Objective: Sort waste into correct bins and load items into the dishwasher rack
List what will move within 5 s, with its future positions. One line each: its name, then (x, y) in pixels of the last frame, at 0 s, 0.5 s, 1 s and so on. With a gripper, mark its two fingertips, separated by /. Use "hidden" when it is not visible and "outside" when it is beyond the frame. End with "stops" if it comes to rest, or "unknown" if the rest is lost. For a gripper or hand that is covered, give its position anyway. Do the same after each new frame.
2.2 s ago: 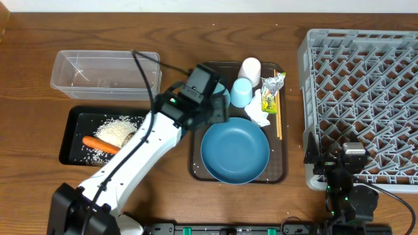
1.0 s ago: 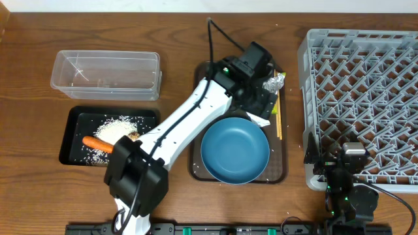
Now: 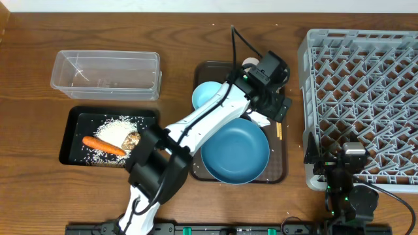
large blue plate: (235, 150) (233, 150) (232, 151) (226, 150) (221, 149) stops
robot's left gripper: (259, 100)/(284, 113) (254, 110)/(278, 121) (248, 118)/(273, 130) (249, 117)/(273, 129) (256, 109)/(281, 120) (255, 110)/(280, 120) (254, 112)/(279, 122) (254, 112)/(279, 122) (256, 114)/(280, 125) (250, 117)/(273, 128) (254, 119)/(267, 125)

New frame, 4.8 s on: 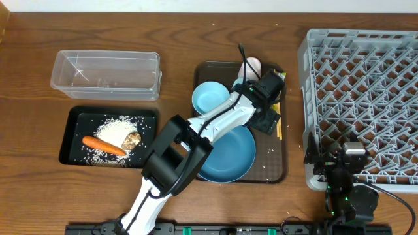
crumpled white napkin: hidden hidden hidden (274, 110) (270, 99) hidden (119, 58) (118, 69) (121, 81) hidden (122, 84)
robot's left gripper: (251, 117)/(270, 127) (263, 125)/(265, 126) (263, 129)/(264, 129) (272, 110)/(272, 110) (244, 84)/(244, 84) (139, 34)/(139, 34) (109, 49)/(109, 49) (112, 65)/(113, 65) (101, 76)/(122, 61) (118, 71)/(147, 57) (189, 69)/(222, 68)

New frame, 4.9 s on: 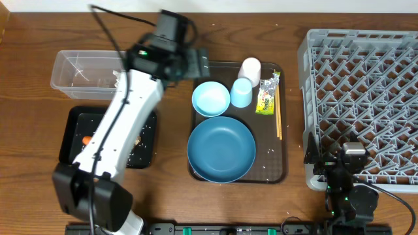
robot's left gripper: (175, 67)/(208, 64) (235, 72)/(265, 80) (250, 74)/(277, 88) (260, 71)/(286, 87) (262, 76)/(287, 91) (266, 78)/(290, 94) (267, 81)/(290, 96) (271, 81)/(292, 95) (273, 86)/(291, 98) (277, 87)/(289, 94) (283, 90)/(283, 91)

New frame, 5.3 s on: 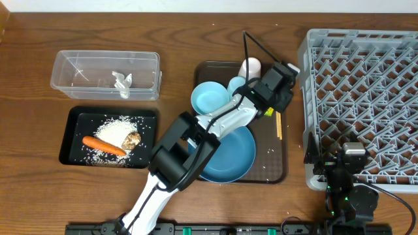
yellow and silver wrapper: (270, 96) (282, 93) (283, 87) hidden (157, 56) (129, 66) (116, 71) stops
robot's left gripper: (284, 90)/(285, 91) (297, 84)/(297, 84) (294, 67)/(295, 67) (224, 34)/(224, 34) (133, 43)/(134, 43) (100, 55)/(102, 52) (100, 80)/(116, 54) (77, 100)/(99, 68) (59, 140)/(71, 104) (52, 164)/(51, 129) (53, 164)/(51, 129)

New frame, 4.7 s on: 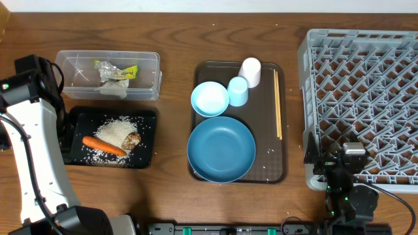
robot's right gripper: (311, 133)/(348, 132) (289, 142)/(321, 127) (278, 166)/(298, 136) (281, 170)/(301, 138) (296, 170)/(323, 130) (293, 113)/(313, 77) (243, 118)/(264, 93) (198, 120)/(226, 98) (193, 128)/(219, 108) (191, 132)/(216, 113) (189, 140)/(215, 123)

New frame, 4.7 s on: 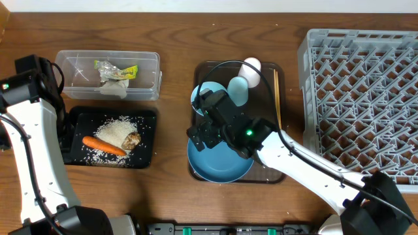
large blue plate: (221, 149) (221, 149) (221, 149) (224, 149) (226, 149) (229, 149) (222, 147) (281, 118) (324, 92) (364, 67) (394, 62)
robot's right gripper: (189, 133)/(215, 115) (192, 154)/(217, 136) (188, 175)/(207, 158) (196, 171)/(206, 163) (200, 170)/(201, 170) (202, 169)/(202, 169) (200, 159)/(200, 159) (264, 126)/(264, 126) (322, 103)/(322, 103) (354, 67)/(354, 67) (407, 57)/(407, 57)

